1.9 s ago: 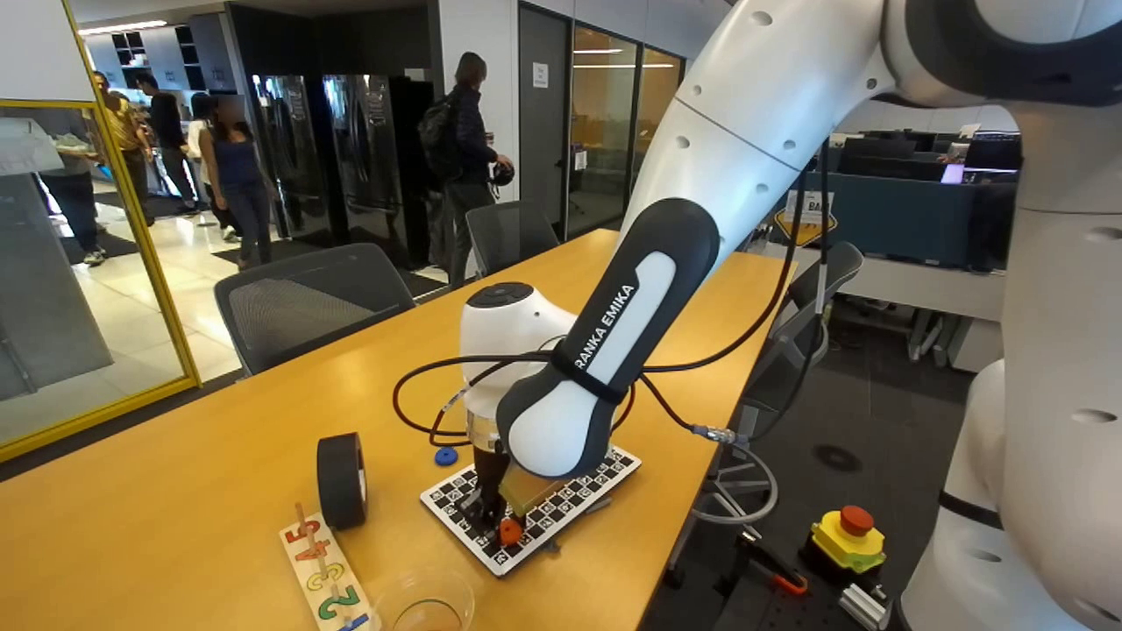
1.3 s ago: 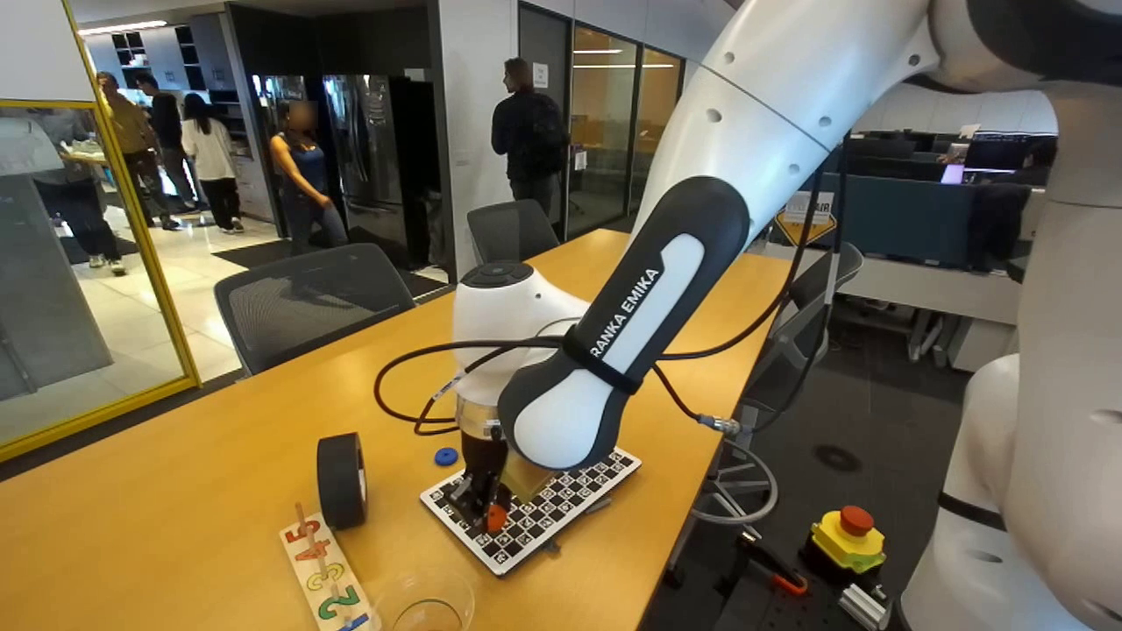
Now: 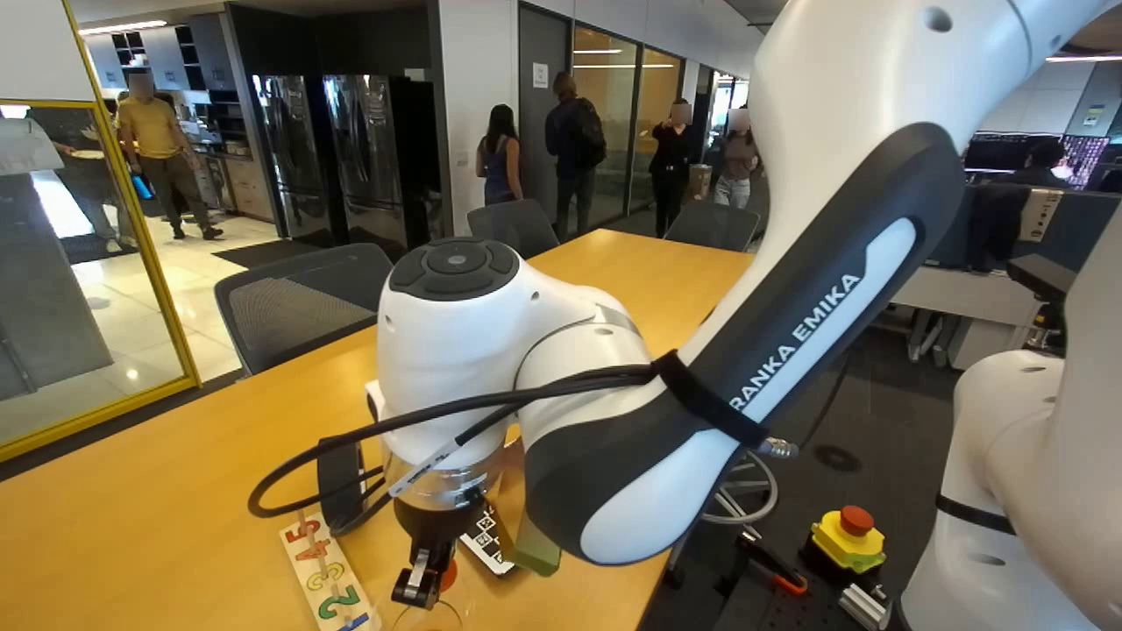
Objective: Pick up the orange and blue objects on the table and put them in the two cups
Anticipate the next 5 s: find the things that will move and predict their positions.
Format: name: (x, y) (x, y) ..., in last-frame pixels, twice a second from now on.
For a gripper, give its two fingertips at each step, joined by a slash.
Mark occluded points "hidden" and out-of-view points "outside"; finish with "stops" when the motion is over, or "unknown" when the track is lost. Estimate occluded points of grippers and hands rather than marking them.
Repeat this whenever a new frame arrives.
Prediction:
orange ring: (444, 573) (437, 590) (433, 601) hidden hidden hidden hidden hidden hidden hidden hidden
gripper: (440, 555)/(427, 593) (432, 570)/(423, 609) (426, 586)/(420, 625) (439, 521)/(424, 584) (459, 400)/(440, 454) (460, 381)/(431, 422) (464, 408)/(430, 445) (462, 433)/(427, 469) stops

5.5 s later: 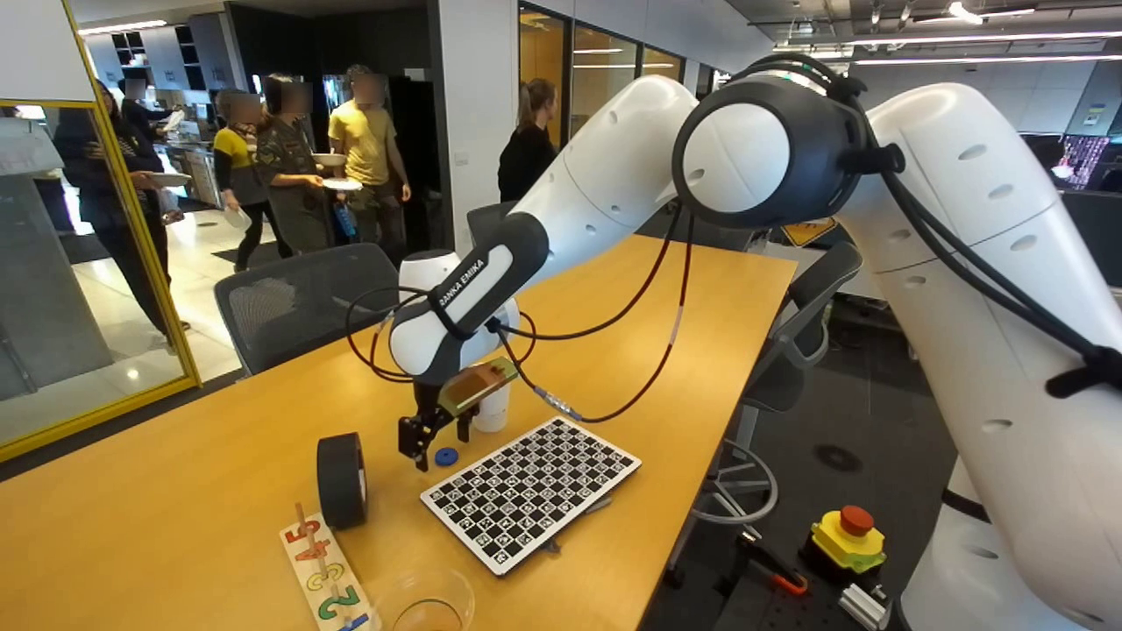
blue ring: (445, 457) (445, 457) (445, 457) (434, 441) (426, 396) (446, 360) (472, 363) hidden hidden hidden hidden
gripper: (462, 441)/(425, 468) (464, 446)/(429, 472) (454, 451)/(437, 463) (447, 443)/(429, 455) (430, 387)/(412, 399) (459, 351)/(441, 362) (485, 356)/(468, 368) (497, 365)/(478, 377) (511, 351)/(476, 378) (533, 326)/(502, 358) (588, 315)/(560, 349)

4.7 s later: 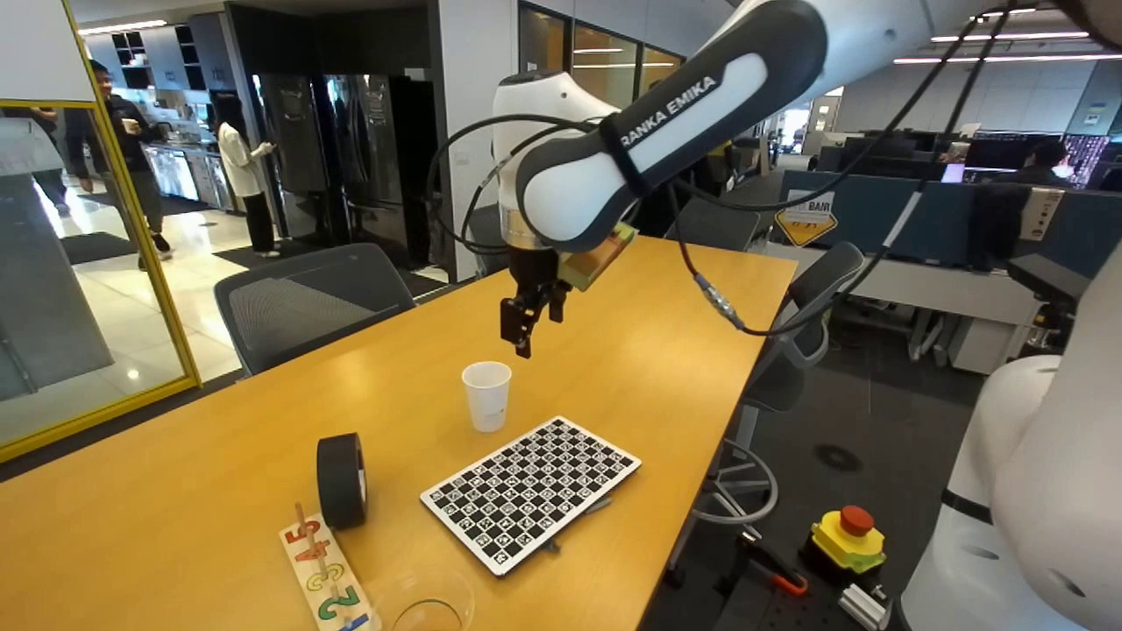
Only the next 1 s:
gripper: (555, 320)/(526, 354) (616, 310)/(589, 345) (652, 302)/(622, 327)

